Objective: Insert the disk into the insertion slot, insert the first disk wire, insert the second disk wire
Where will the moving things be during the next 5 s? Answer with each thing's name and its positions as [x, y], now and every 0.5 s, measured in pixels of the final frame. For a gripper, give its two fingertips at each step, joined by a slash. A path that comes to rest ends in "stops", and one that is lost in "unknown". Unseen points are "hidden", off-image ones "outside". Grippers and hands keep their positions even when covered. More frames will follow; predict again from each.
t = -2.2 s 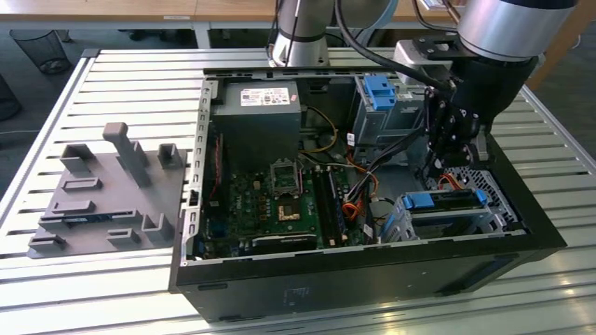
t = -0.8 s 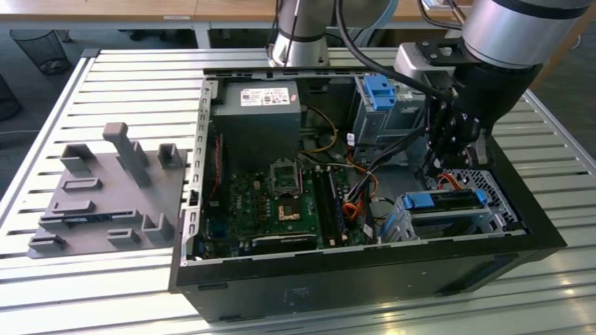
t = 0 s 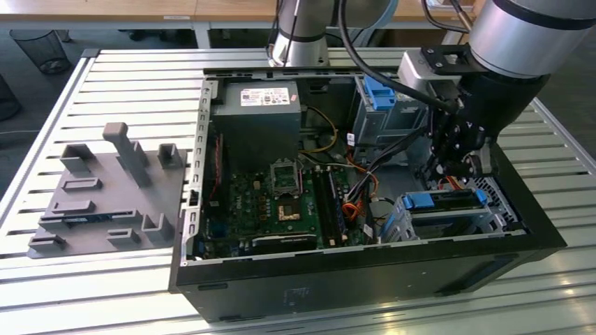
gripper: [431, 171]/[433, 174] [434, 176]/[435, 179] [434, 177]/[436, 180] [436, 180]/[437, 183] [437, 183]/[438, 186] [438, 186]/[439, 189] [440, 186]/[441, 189] [441, 187]/[442, 190] stops

